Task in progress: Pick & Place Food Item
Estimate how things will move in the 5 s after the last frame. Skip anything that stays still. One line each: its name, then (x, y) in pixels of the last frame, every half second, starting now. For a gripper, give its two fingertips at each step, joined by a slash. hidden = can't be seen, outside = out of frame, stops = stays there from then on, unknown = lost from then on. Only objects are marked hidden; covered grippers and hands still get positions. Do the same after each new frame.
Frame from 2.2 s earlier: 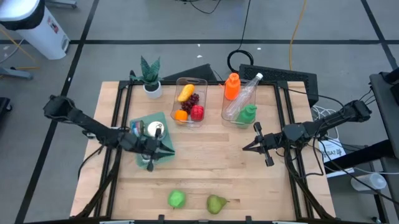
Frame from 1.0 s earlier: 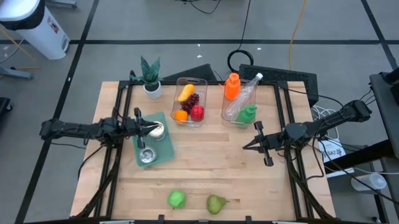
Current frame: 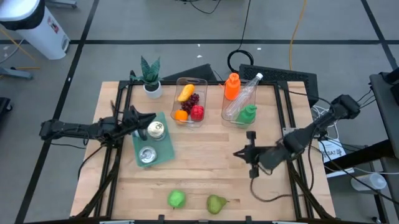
robot's right gripper: (234, 153)/(234, 153) (229, 188)/(229, 186) (232, 206)/(231, 196) (230, 206)/(229, 198) (229, 204)/(228, 196) (228, 204)/(227, 196) (227, 203)/(226, 200) stops

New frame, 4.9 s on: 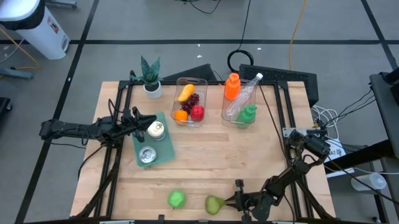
green pear: (214, 204) (213, 204) (213, 207) (212, 201) (209, 174) (196, 125) (196, 97) (193, 95) (190, 95) stops
robot's right gripper: (226, 203)/(225, 201) (225, 203)/(225, 201) (224, 203)/(224, 202) (224, 197)/(224, 197) (224, 171)/(224, 171) (210, 122)/(210, 122) (208, 94)/(208, 94) (203, 90)/(203, 90) (201, 91)/(202, 88) (199, 92)/(202, 82) (233, 123)/(233, 119)

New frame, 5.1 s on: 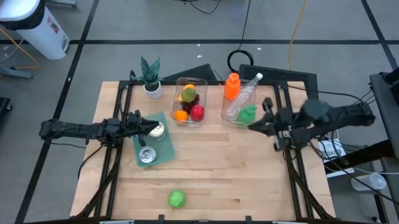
robot's left gripper: (159, 123)/(159, 124) (158, 122)/(158, 123) (159, 122)/(159, 124) (159, 131)/(159, 133) (157, 140)/(156, 142) (168, 154)/(168, 156) (187, 181)/(185, 190) (184, 193)/(177, 212) (181, 193)/(174, 211) (182, 192)/(175, 210) (182, 194)/(176, 208)
robot's right gripper: (245, 126)/(245, 125) (263, 127)/(263, 127) (253, 137)/(253, 137) (252, 134)/(252, 134) (252, 141)/(252, 141) (249, 137)/(249, 137) stops

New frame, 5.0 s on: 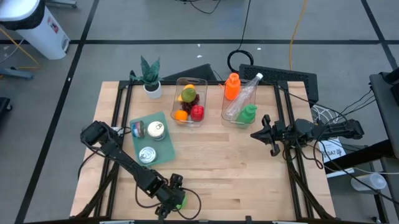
green apple: (177, 201) (176, 194) (174, 185) (160, 164) (150, 146) (143, 135) (135, 111) (129, 83) (162, 78) (193, 86) (197, 89)
robot's left gripper: (182, 194)/(176, 208) (184, 192)/(177, 207) (189, 189)/(182, 204) (166, 155)/(160, 173) (151, 131)/(149, 146) (149, 130)/(147, 144) (138, 107)/(139, 120) (128, 75)/(139, 86) (166, 71)/(175, 83) (193, 83)/(201, 92) (195, 89)/(202, 96)

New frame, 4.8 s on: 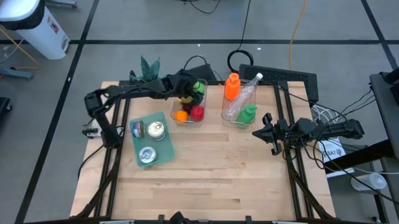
green apple: (197, 88) (196, 91) (196, 91) (184, 87) (174, 83) (184, 86) (194, 89) (198, 90) stops
robot's left gripper: (195, 86)/(203, 94) (193, 89)/(201, 97) (191, 90)/(200, 99) (189, 80)/(198, 92) (172, 77)/(180, 90) (188, 96)/(193, 111) (189, 98)/(194, 112) (168, 102)/(169, 113) (144, 115)/(144, 118) (152, 125)/(152, 127) (150, 130)/(149, 133)

